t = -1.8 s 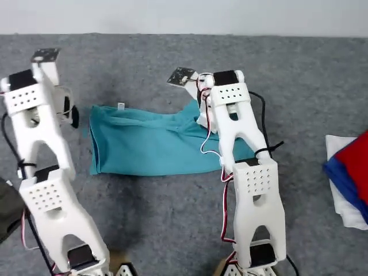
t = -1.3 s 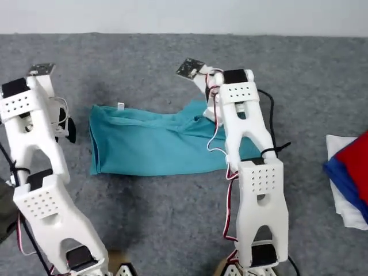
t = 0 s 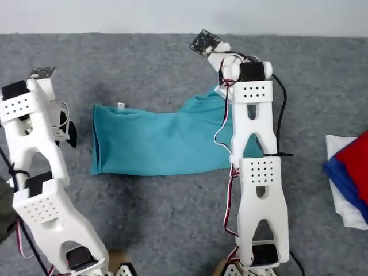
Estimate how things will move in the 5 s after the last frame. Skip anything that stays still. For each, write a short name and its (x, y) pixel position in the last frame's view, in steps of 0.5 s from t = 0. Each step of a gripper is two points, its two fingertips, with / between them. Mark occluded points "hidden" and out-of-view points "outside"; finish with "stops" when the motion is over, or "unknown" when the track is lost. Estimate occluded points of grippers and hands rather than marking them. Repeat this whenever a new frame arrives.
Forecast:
teal shirt: (179, 136) (179, 136) (179, 137) (179, 137) (179, 137) (179, 137) (179, 137) (179, 137) (179, 137) (179, 137) (176, 149)
left gripper: (75, 148)/(59, 150) (77, 155)/(61, 158) (87, 165)/(71, 166) (96, 175)/(82, 173) (103, 182)/(90, 179) (106, 185)/(94, 182) (106, 181)/(94, 178) (105, 180)/(97, 178) (103, 179)/(98, 178) (100, 177)/(95, 177) (89, 193)/(85, 192)
right gripper: (231, 107)/(235, 105) (201, 120)/(205, 118) (215, 123)/(221, 120) (229, 126)/(238, 122) (239, 136)/(251, 131) (244, 158)/(259, 151) (248, 170)/(262, 160) (246, 172)/(256, 166) (244, 170)/(250, 167) (244, 165)/(249, 163) (251, 181)/(256, 179)

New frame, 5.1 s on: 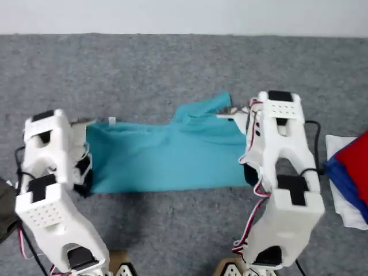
teal shirt: (175, 152) (175, 162) (175, 171) (175, 177) stops
left gripper: (86, 197)/(83, 196) (79, 207)/(74, 207) (71, 217)/(66, 218) (65, 225)/(56, 227) (62, 227)/(51, 231) stops
right gripper: (253, 186)/(258, 183) (256, 184)/(264, 180) (259, 182)/(270, 176) (249, 170)/(261, 164) (228, 155)/(238, 150) (221, 155)/(230, 151) (214, 154)/(221, 152) (205, 150)/(211, 148) (196, 146)/(201, 144) (200, 143)/(205, 141) (207, 143)/(212, 141)

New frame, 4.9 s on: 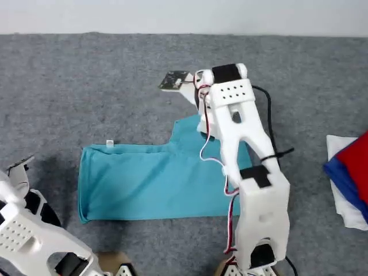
left gripper: (62, 228)/(51, 232) (62, 228)/(51, 232) (62, 228)/(51, 232) (62, 228)/(51, 232) (62, 223)/(51, 227) (66, 195)/(53, 197) (70, 168)/(55, 168) (101, 183)/(89, 180) (101, 185)/(89, 183) (102, 189)/(90, 187) (104, 194)/(93, 191)
right gripper: (210, 141)/(215, 139) (196, 151)/(201, 149) (194, 142)/(200, 140) (193, 134)/(198, 131) (195, 125)/(201, 123) (214, 119)/(220, 116) (232, 113)/(240, 109) (223, 123)/(236, 116) (220, 127)/(233, 119) (221, 126)/(232, 120) (218, 120)/(223, 117)

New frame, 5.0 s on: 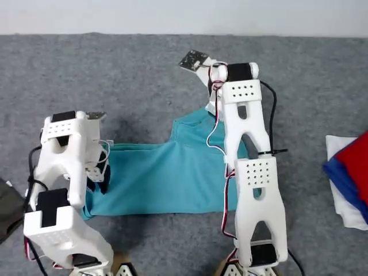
teal shirt: (175, 172) (174, 175) (172, 182) (172, 181) (172, 180) (172, 179) (172, 179) (172, 180) (172, 180) (172, 181) (170, 185)
left gripper: (104, 194)/(93, 191) (105, 197)/(95, 194) (105, 197)/(95, 194) (105, 197)/(95, 194) (105, 197)/(95, 195) (105, 198)/(95, 195) (105, 198)/(95, 195) (108, 208)/(97, 205) stops
right gripper: (218, 120)/(223, 117) (225, 137)/(229, 135) (221, 185)/(226, 182) (220, 174)/(228, 171) (222, 151)/(235, 146) (225, 150)/(238, 145) (230, 167)/(242, 160) (225, 145)/(237, 141) (223, 150)/(236, 145) (227, 161)/(238, 156) (233, 198)/(243, 194)

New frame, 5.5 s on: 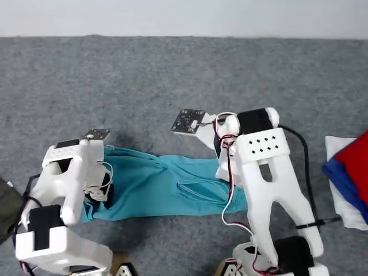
teal shirt: (170, 185) (170, 185) (169, 184) (167, 183) (164, 182) (161, 179) (157, 175) (176, 178) (195, 182) (203, 183) (202, 183)
left gripper: (108, 209)/(97, 206) (108, 209)/(97, 206) (106, 207)/(94, 204) (104, 198)/(86, 195) (100, 185)/(74, 182) (91, 175)/(76, 173) (82, 166)/(78, 164) (145, 178)/(141, 179) (207, 191)/(204, 193) (228, 188)/(222, 188) (220, 174)/(209, 171)
right gripper: (232, 185)/(240, 181) (203, 175)/(210, 171) (191, 189)/(197, 187) (195, 189)/(201, 187) (207, 184)/(213, 181) (234, 181)/(239, 178) (260, 177)/(266, 175) (299, 182)/(304, 181) (338, 187)/(343, 187) (352, 187)/(357, 188) (350, 185)/(355, 186)

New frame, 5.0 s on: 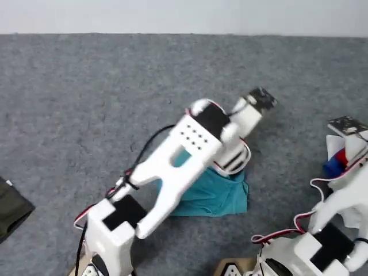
teal shirt: (202, 183) (202, 183) (202, 183) (202, 183) (202, 183) (202, 183) (202, 187) (201, 192) stops
left gripper: (220, 174)/(209, 171) (170, 167)/(146, 158) (146, 187)/(122, 178) (145, 188)/(121, 178) (141, 190)/(117, 181) (127, 190)/(102, 184) (124, 190)/(98, 185) (124, 190)/(98, 185) (124, 193)/(98, 188) (124, 197)/(98, 192) (124, 197)/(98, 192)
right gripper: (350, 185)/(355, 186) (278, 182)/(286, 181) (207, 184)/(219, 179) (202, 181)/(214, 175) (202, 180)/(208, 176) (207, 188)/(212, 185) (226, 216)/(230, 214) (246, 217)/(252, 214) (237, 201)/(247, 197) (222, 189)/(232, 184) (220, 194)/(229, 189)

